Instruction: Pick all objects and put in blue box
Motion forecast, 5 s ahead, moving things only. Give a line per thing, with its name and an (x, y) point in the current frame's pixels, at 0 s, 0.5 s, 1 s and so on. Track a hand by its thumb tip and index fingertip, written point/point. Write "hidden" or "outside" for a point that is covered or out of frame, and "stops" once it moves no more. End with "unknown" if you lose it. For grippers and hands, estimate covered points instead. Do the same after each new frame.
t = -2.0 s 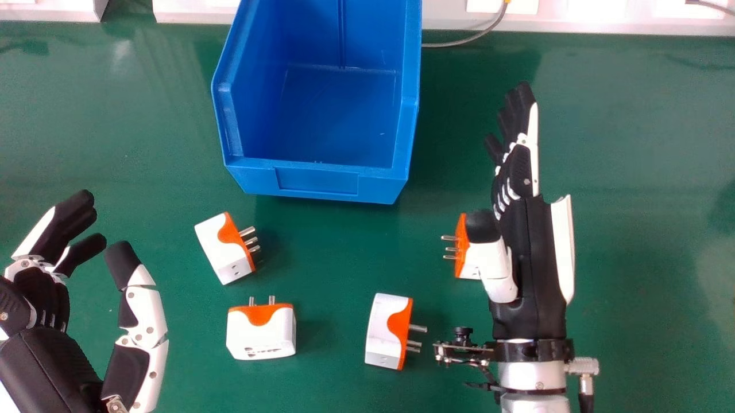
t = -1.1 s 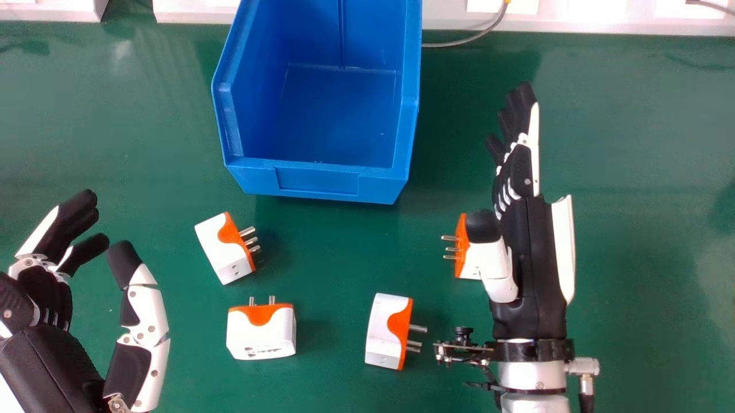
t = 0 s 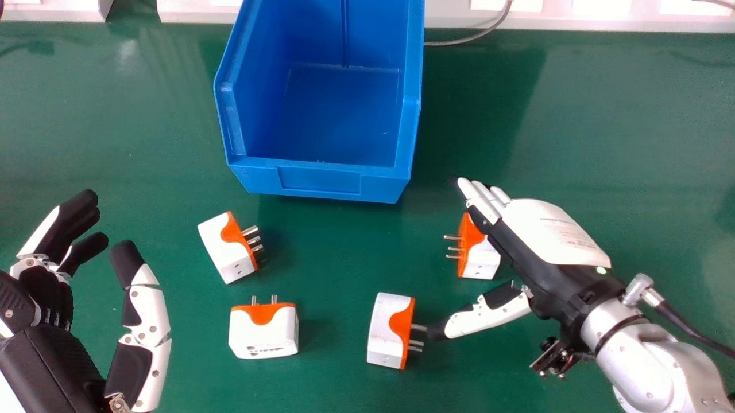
white and orange plug adapter: (479, 245) (479, 245) (479, 245) (478, 246) (471, 251) (469, 262) (469, 264) (465, 203) (466, 196) stops
right robot hand: (426, 333)/(451, 181) (425, 333)/(446, 181) (452, 309)/(441, 154) (452, 320)/(416, 182) (451, 325)/(408, 221) (441, 310)/(420, 249) (442, 311)/(423, 257) (431, 241)/(419, 184) (415, 205)/(409, 142) (358, 174)/(342, 104) (400, 216)/(381, 95)

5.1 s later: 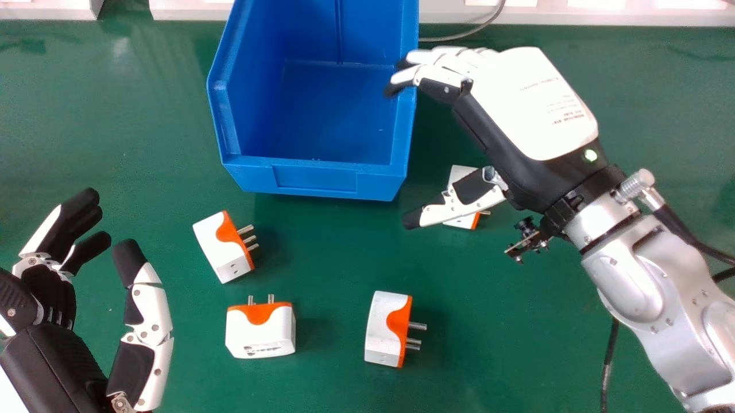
white and orange plug adapter: (466, 196) (466, 196) (466, 196) (466, 196) (466, 196) (467, 200) (469, 210) (472, 204) (474, 177) (477, 150) (408, 114)
right robot hand: (405, 221)/(386, 94) (400, 219)/(421, 18) (431, 236)/(450, 64) (448, 254)/(466, 113) (442, 260)/(436, 128) (451, 266)/(420, 156) (456, 256)/(429, 178) (452, 238)/(443, 173) (452, 215)/(447, 140) (451, 192)/(451, 107) (384, 166)/(380, 71)

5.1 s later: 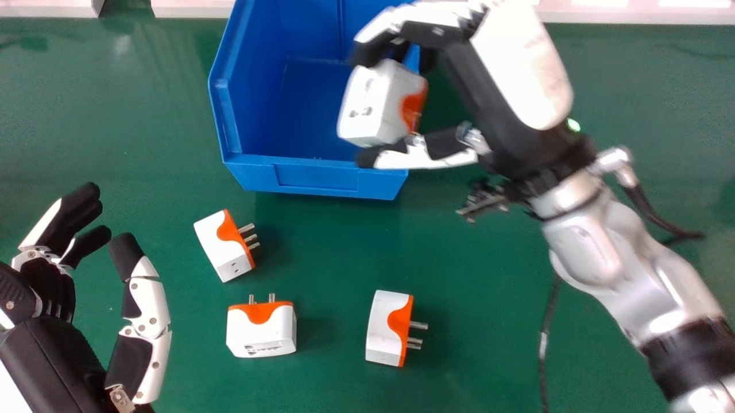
white and orange plug adapter: (382, 104) (327, 87) (362, 76) (357, 99) (350, 96) stops
left robot hand: (122, 237)/(94, 186) (119, 239)/(92, 188) (121, 241)/(94, 192) (124, 242)/(97, 192) (126, 241)/(99, 193) (131, 239)/(103, 189) (132, 237)/(104, 186) (129, 234)/(101, 183) (131, 232)/(103, 180) (136, 233)/(110, 181) (136, 233)/(110, 181)
right robot hand: (359, 158)/(354, 61) (307, 133)/(288, 48) (342, 119)/(323, 44) (345, 137)/(304, 14) (330, 135)/(296, 0) (332, 194)/(338, 14) (342, 297)/(351, 89) (357, 394)/(326, 209) (373, 406)/(330, 251) (380, 394)/(332, 269) (371, 381)/(335, 280)

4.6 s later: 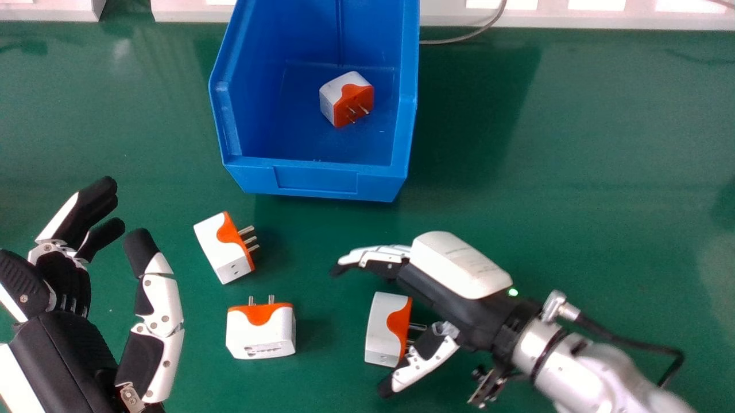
white and orange plug adapter: (390, 330) (389, 321) (387, 312) (384, 281) (380, 234) (361, 156) (339, 75) (351, 85) (369, 130) (330, 135) (330, 135)
left robot hand: (137, 233)/(111, 181) (136, 233)/(110, 181) (135, 234)/(109, 181) (135, 234)/(109, 182) (136, 233)/(110, 182) (134, 232)/(107, 182) (128, 233)/(101, 183) (126, 236)/(99, 187) (126, 237)/(98, 190) (126, 239)/(99, 190) (129, 233)/(101, 183)
right robot hand: (381, 391)/(333, 273) (369, 378)/(336, 282) (356, 365)/(339, 290) (347, 333)/(337, 264) (340, 287)/(333, 214) (318, 210)/(312, 137) (301, 127)/(289, 58) (331, 118)/(298, 47) (369, 133)/(302, 48) (327, 150)/(262, 0) (312, 211)/(300, 0)

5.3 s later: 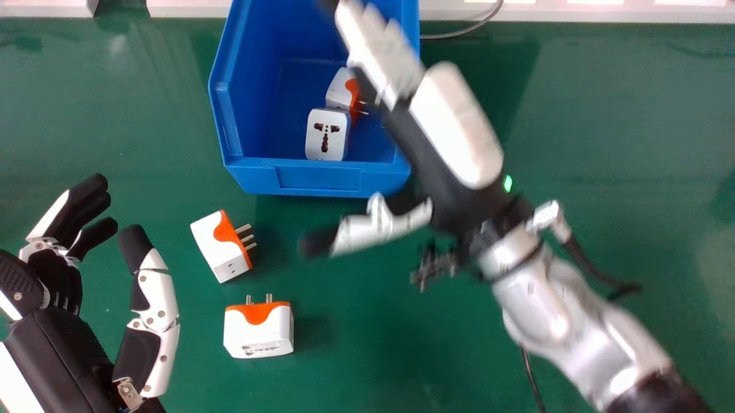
white and orange plug adapter: (262, 329) (262, 329) (262, 329) (262, 329) (262, 329) (270, 333) (270, 333) (270, 333) (293, 318) (297, 311) (311, 300)
right robot hand: (303, 247)/(323, 0) (295, 412)/(220, 235) (280, 412)/(180, 254) (284, 412)/(168, 280) (300, 412)/(191, 329) (304, 412)/(196, 330) (315, 412)/(206, 338) (323, 404)/(216, 328) (312, 365)/(247, 316) (307, 352)/(253, 312) (277, 310)/(230, 260)

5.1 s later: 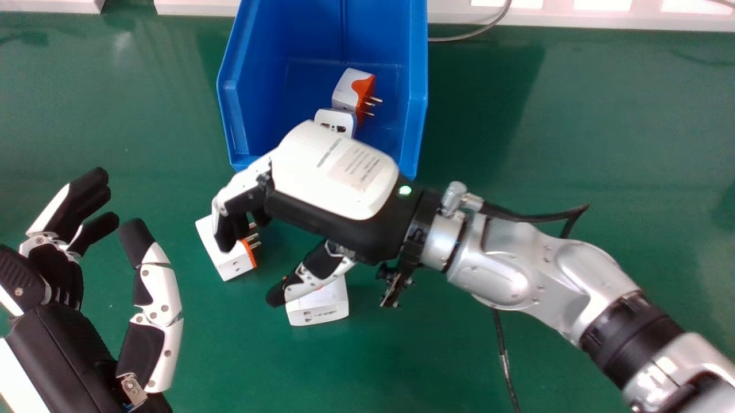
white and orange plug adapter: (315, 297) (315, 297) (315, 297) (315, 297) (310, 305) (308, 313) (314, 322) (306, 327) (292, 293) (305, 239) (340, 59)
right robot hand: (270, 299)/(224, 247) (280, 289)/(238, 237) (364, 381)/(253, 251) (355, 389)/(246, 239) (340, 381)/(248, 278) (326, 374)/(253, 313) (320, 378)/(264, 327) (308, 383)/(253, 335) (286, 356)/(235, 301) (291, 302)/(252, 264) (309, 119)/(281, 44)

